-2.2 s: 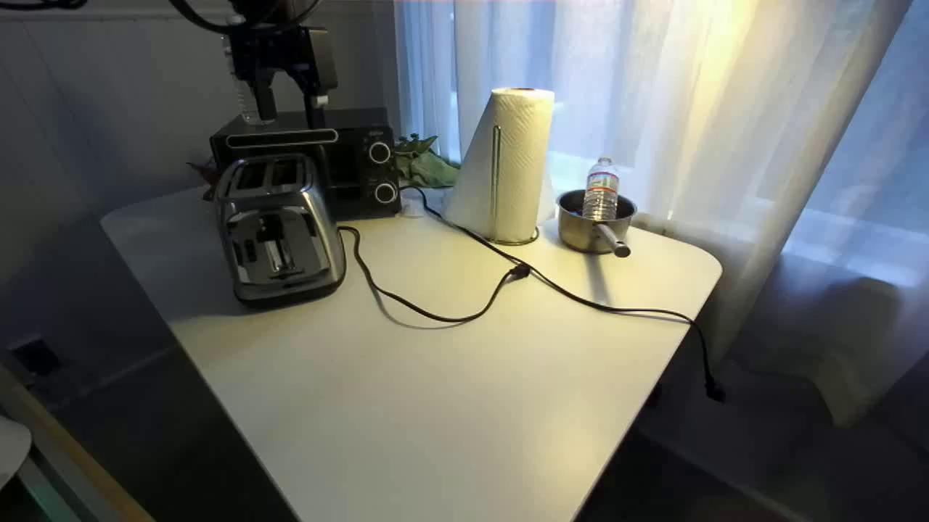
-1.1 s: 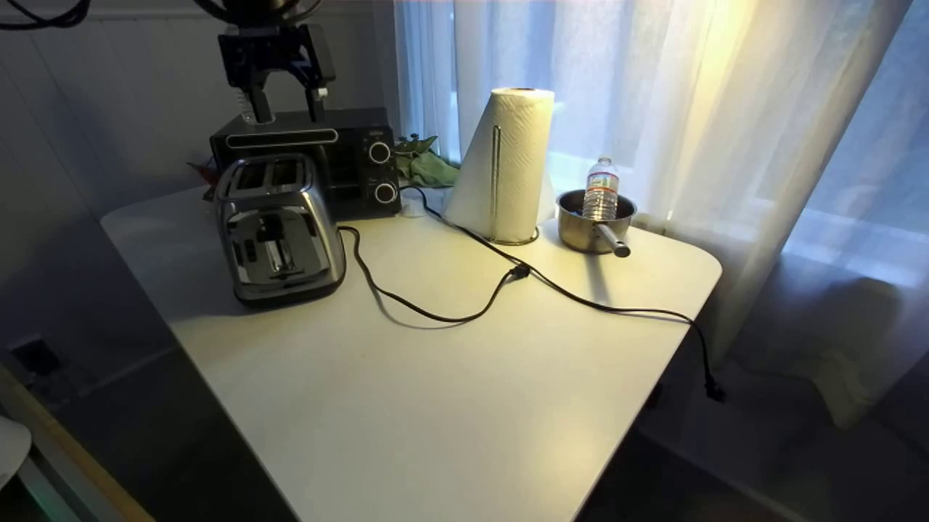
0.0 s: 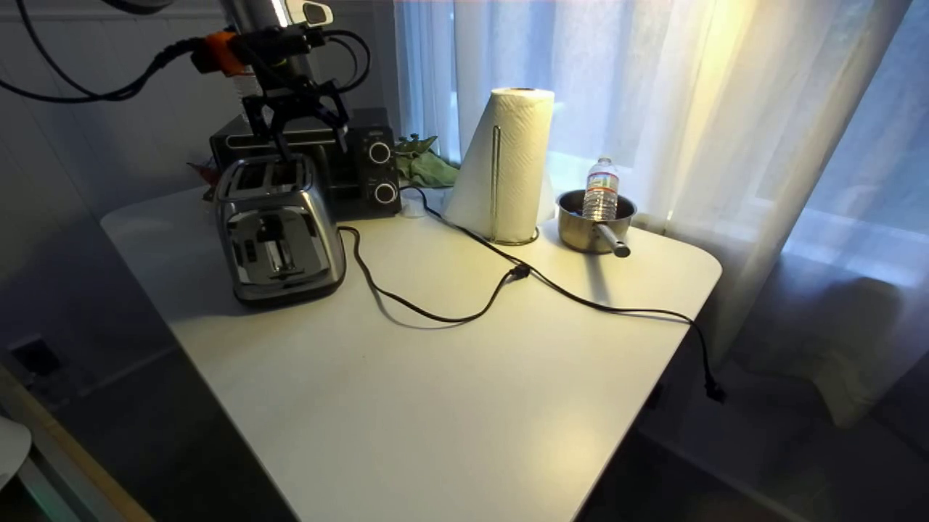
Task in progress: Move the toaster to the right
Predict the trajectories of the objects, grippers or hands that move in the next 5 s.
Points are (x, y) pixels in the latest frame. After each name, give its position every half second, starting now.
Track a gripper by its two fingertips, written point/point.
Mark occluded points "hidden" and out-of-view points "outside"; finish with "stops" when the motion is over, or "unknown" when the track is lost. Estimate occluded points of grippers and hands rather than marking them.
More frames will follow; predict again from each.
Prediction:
silver toaster: (280, 229) (280, 229) (280, 229) (281, 229) (283, 228) (282, 228) (281, 229) (281, 230) (282, 233) (283, 236) (304, 251)
gripper: (342, 152)/(292, 162) (342, 153)/(292, 163) (341, 160)/(290, 170) (340, 171)/(297, 180) (327, 177)/(305, 181) (323, 177)/(300, 181) (323, 178)/(300, 181) (325, 177)/(302, 181) (333, 177)/(310, 178) (337, 194)/(313, 193) (357, 213)/(335, 208)

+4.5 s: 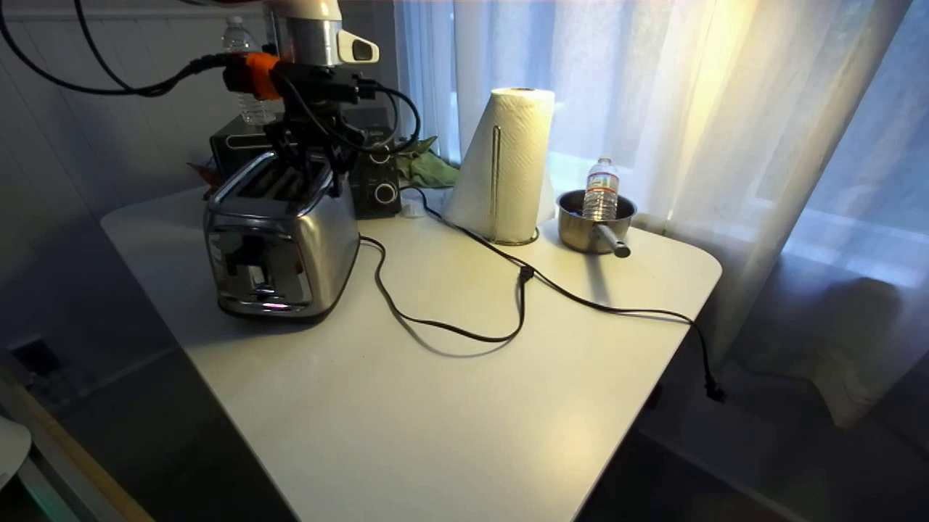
silver toaster: (283, 236) (305, 252) (328, 268) (342, 280) (348, 280) (381, 274) (423, 272) (465, 261) (484, 253) (485, 246) (486, 240)
gripper: (338, 195)/(313, 194) (358, 215)/(336, 210) (371, 229)/(353, 221) (378, 243)/(360, 234) (379, 244)/(362, 235) (412, 238)/(397, 228) (448, 244)/(436, 232) (489, 237)/(477, 223) (508, 231)/(497, 218) (504, 221)/(494, 209) (511, 214)/(501, 203)

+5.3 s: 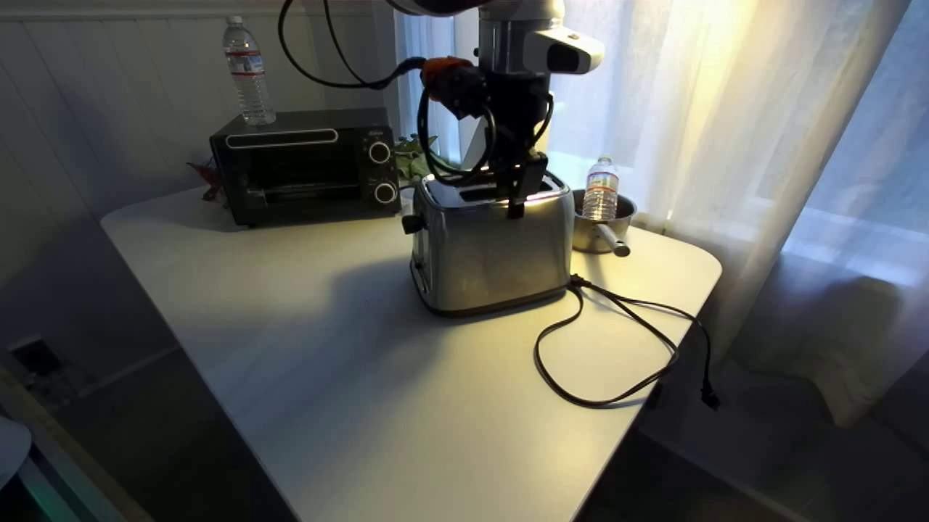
gripper: (516, 217)/(505, 206) (513, 216)/(502, 205) (509, 214)/(497, 203) (507, 215)/(494, 204) (512, 206)/(488, 188) (509, 191)/(478, 170) (452, 181)/(424, 165) (405, 169)/(374, 160) (346, 143)/(311, 139) (279, 122)/(246, 106) (261, 103)/(218, 92)

